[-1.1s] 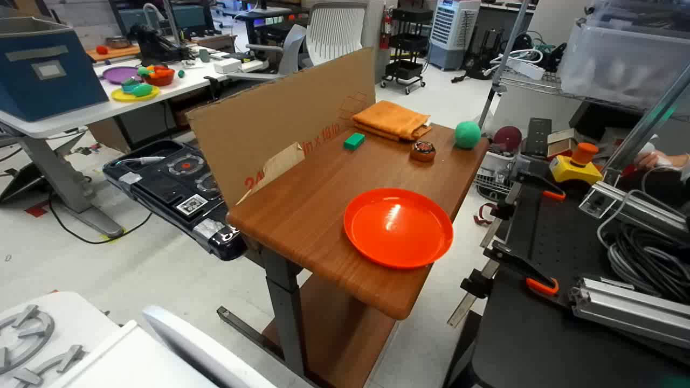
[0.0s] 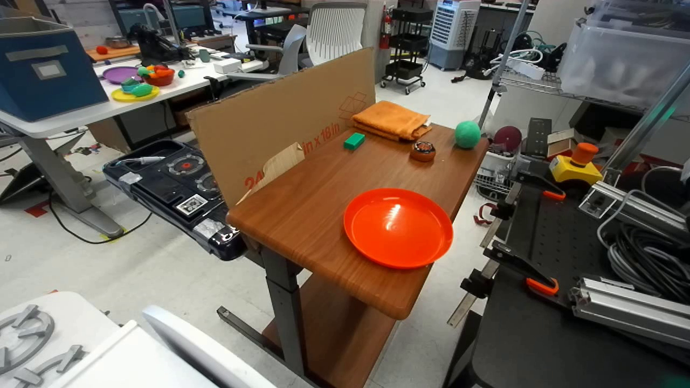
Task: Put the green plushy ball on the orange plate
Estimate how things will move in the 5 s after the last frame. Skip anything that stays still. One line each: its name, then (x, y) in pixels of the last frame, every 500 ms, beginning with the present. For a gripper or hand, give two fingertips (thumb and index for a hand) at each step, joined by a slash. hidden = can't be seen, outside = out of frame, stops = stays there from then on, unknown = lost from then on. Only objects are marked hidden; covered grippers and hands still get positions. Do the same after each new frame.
green plush ball: (467, 135) (467, 135) (467, 135) (467, 135) (467, 135) (466, 135) (462, 137) (458, 139) (457, 154) (437, 173) (411, 188)
human hand: outside outside outside (680, 120)/(671, 130) (679, 139)/(669, 152) (680, 148)/(671, 162) outside outside outside outside outside
gripper: outside outside/(566, 2) (532, 21)/(518, 36) (499, 69)/(488, 85) (482, 100)/(474, 118) (478, 115)/(473, 134) (475, 130)/(472, 144) (464, 133)/(464, 139) (462, 157)/(465, 164) (442, 180)/(446, 189) (410, 190)/(413, 200)

